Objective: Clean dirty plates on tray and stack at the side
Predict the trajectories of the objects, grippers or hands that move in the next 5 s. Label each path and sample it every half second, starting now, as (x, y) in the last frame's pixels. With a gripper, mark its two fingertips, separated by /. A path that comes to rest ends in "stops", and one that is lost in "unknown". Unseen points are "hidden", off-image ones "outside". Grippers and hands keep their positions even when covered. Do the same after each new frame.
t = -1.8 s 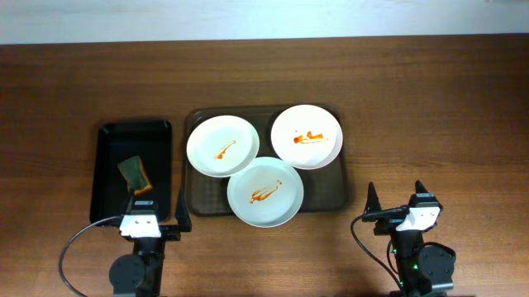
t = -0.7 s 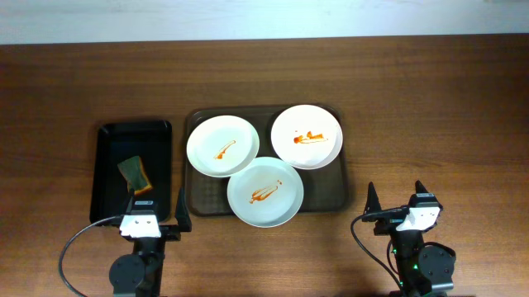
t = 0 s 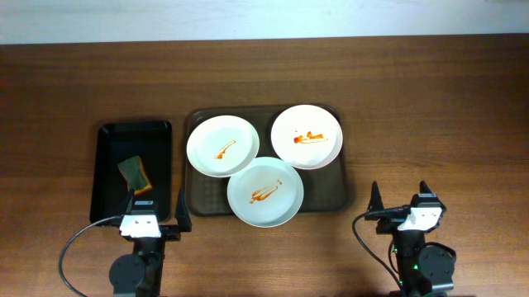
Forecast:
green and yellow sponge: (135, 175) (135, 175) (135, 175) hidden hidden hidden (136, 178) (137, 178) (144, 170) (150, 161) (150, 161)
robot's left gripper: (136, 190)/(180, 189) (136, 191)/(181, 191) (136, 192)/(181, 191) (133, 170)/(178, 169) (136, 163)/(181, 163) (126, 173)/(162, 162) (113, 180)/(143, 162) (129, 184)/(145, 175) (139, 172)/(139, 172) (150, 162)/(150, 162) (151, 162)/(151, 162)
robot's right gripper: (377, 183)/(421, 183) (383, 182)/(428, 184) (378, 175)/(421, 177) (377, 139)/(423, 136) (364, 145)/(407, 141) (355, 148)/(394, 143) (352, 153)/(387, 149) (352, 153)/(386, 149) (351, 154)/(386, 150) (319, 176)/(345, 172) (302, 179)/(324, 177)

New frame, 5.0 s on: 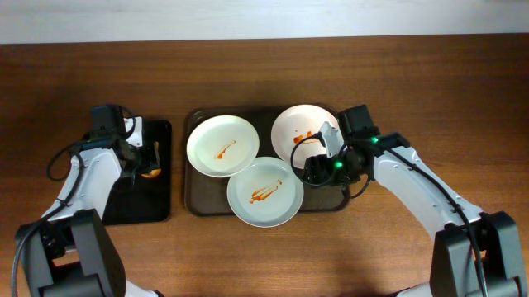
green and yellow sponge: (150, 161) (155, 159) (189, 111) (217, 113) (231, 134) (235, 142) (236, 145) (235, 147) (224, 150) (210, 150) (225, 138)
pale blue plate: (265, 191) (265, 191) (265, 191) (265, 191) (265, 191) (265, 191) (265, 191) (265, 191) (272, 195) (281, 201) (281, 201)
robot's left gripper: (151, 162)/(151, 162) (154, 160)/(154, 160) (188, 119)/(188, 119) (216, 122)/(216, 122) (233, 140)/(233, 140) (237, 146)/(237, 146) (238, 147)/(238, 147) (237, 147)/(237, 147) (225, 159)/(225, 159) (209, 147)/(209, 147) (231, 134)/(231, 134)
robot's right gripper: (302, 179)/(324, 177) (297, 153)/(321, 150) (252, 133)/(274, 128) (248, 143)/(266, 142) (254, 147)/(266, 147) (249, 153)/(257, 153) (250, 153)/(257, 154) (255, 154)/(255, 154) stops

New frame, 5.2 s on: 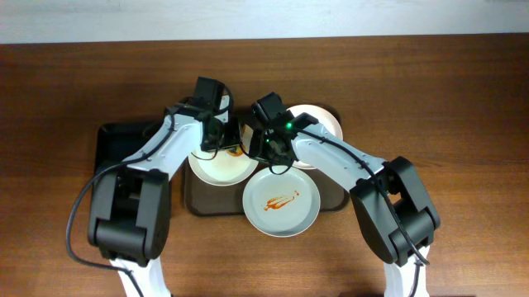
green and yellow sponge: (236, 141) (221, 144) (207, 147) (170, 141) (168, 153) stops
cream white plate: (223, 153) (222, 154) (222, 155) (222, 155) (224, 157) (255, 123) (277, 116) (324, 106) (371, 96) (418, 87) (432, 109)
robot's left gripper: (239, 142)/(239, 142) (226, 153)/(226, 153) (206, 147)/(206, 147) (164, 138)/(164, 138) (165, 151)/(165, 151) stops
robot's right gripper: (259, 156)/(259, 156) (260, 157)/(260, 157) (259, 156)/(260, 156) (255, 155)/(265, 156) (259, 156)/(259, 156) (292, 117)/(293, 117) (306, 99)/(306, 99) (298, 98)/(298, 98) (333, 85)/(333, 85) (457, 104)/(457, 104) (467, 125)/(467, 125)

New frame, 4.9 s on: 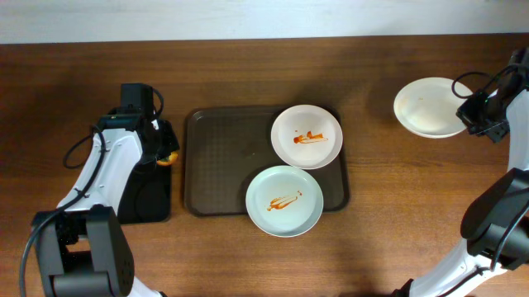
green and yellow sponge: (168, 153) (168, 153) (168, 153) (168, 153) (168, 153) (168, 153) (168, 153) (168, 153) (171, 149) (197, 146) (244, 155)
cream white plate: (432, 107) (429, 116) (407, 139) (407, 142) stops
pale blue plate: (284, 201) (284, 201) (284, 201) (284, 201) (284, 201) (284, 201) (284, 201) (282, 201) (273, 191) (256, 174) (246, 172)
robot's left gripper: (165, 150)/(165, 150) (165, 150)/(165, 150) (165, 150)/(165, 150) (165, 150)/(165, 150) (165, 150)/(165, 150) (165, 150)/(165, 150) (165, 150)/(165, 150) (165, 150)/(165, 150) (165, 150)/(165, 150) (195, 140)/(195, 140) (244, 156)/(244, 156)
robot's right gripper: (467, 125)/(467, 125) (463, 132)/(463, 132) (438, 159)/(438, 159) (424, 125)/(446, 143) (351, 168)/(363, 171) (361, 193)/(361, 193) (333, 196)/(350, 198) (319, 201)/(334, 204) (308, 205)/(308, 205) (289, 172)/(290, 172) (281, 175)/(282, 175)

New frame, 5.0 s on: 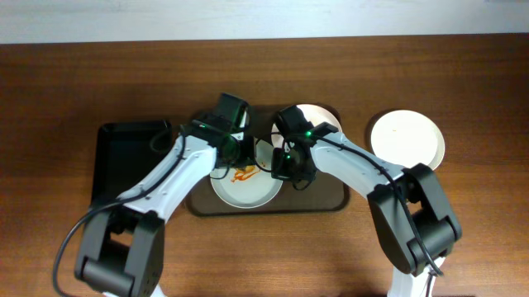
green and yellow sponge: (247, 157) (245, 162) (247, 162) (250, 163) (253, 163) (258, 163) (262, 163) (266, 166) stops
robot's left gripper: (246, 158)/(246, 158) (245, 163)/(245, 163) (250, 164)/(250, 164) (251, 164)/(252, 164) (253, 163)/(253, 163) (256, 168)/(256, 168) (265, 165)/(265, 165) (270, 168)/(270, 168) (270, 170)/(270, 170) stops
robot's right gripper: (281, 176)/(282, 176) (281, 178)/(281, 178) (278, 180)/(284, 183) (276, 181)/(289, 186) (288, 181)/(304, 185) (304, 182)/(319, 187) (299, 181)/(305, 183) (289, 179)/(291, 181) (287, 178)/(290, 179) (286, 177)/(290, 179) (283, 180)/(287, 182)

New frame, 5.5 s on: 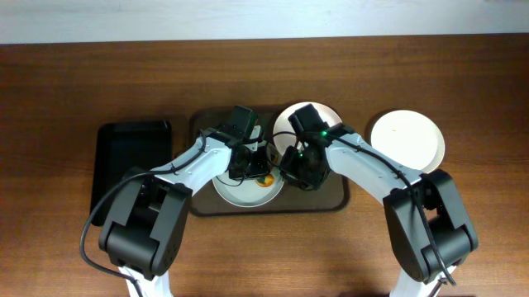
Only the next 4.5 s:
green and yellow sponge: (265, 170) (265, 170) (265, 170) (257, 166) (246, 158) (258, 157) (255, 159) (236, 152) (214, 148) (215, 144)
pale blue plate: (248, 172) (248, 172) (248, 171) (251, 166) (257, 163) (258, 163) (260, 163) (260, 163) (258, 169) (261, 172)
pale pink plate: (308, 134) (308, 134) (310, 133) (315, 133) (323, 132) (327, 133) stops
robot's left gripper: (267, 173)/(267, 173) (267, 173)/(267, 173) (267, 173)/(267, 173) (261, 170)/(261, 170) (235, 161)/(235, 161) (261, 157)/(261, 157) (259, 164)/(259, 164) (228, 153)/(228, 153) (208, 145)/(208, 145) (207, 145)/(207, 145)
robot's right gripper: (284, 179)/(289, 182) (281, 179)/(284, 182) (283, 180)/(285, 181) (284, 182)/(284, 182) (285, 185)/(285, 185) (286, 187)/(287, 188) (286, 187)/(287, 188) (286, 188)/(286, 188) (288, 189)/(289, 189) (295, 177)/(300, 177)

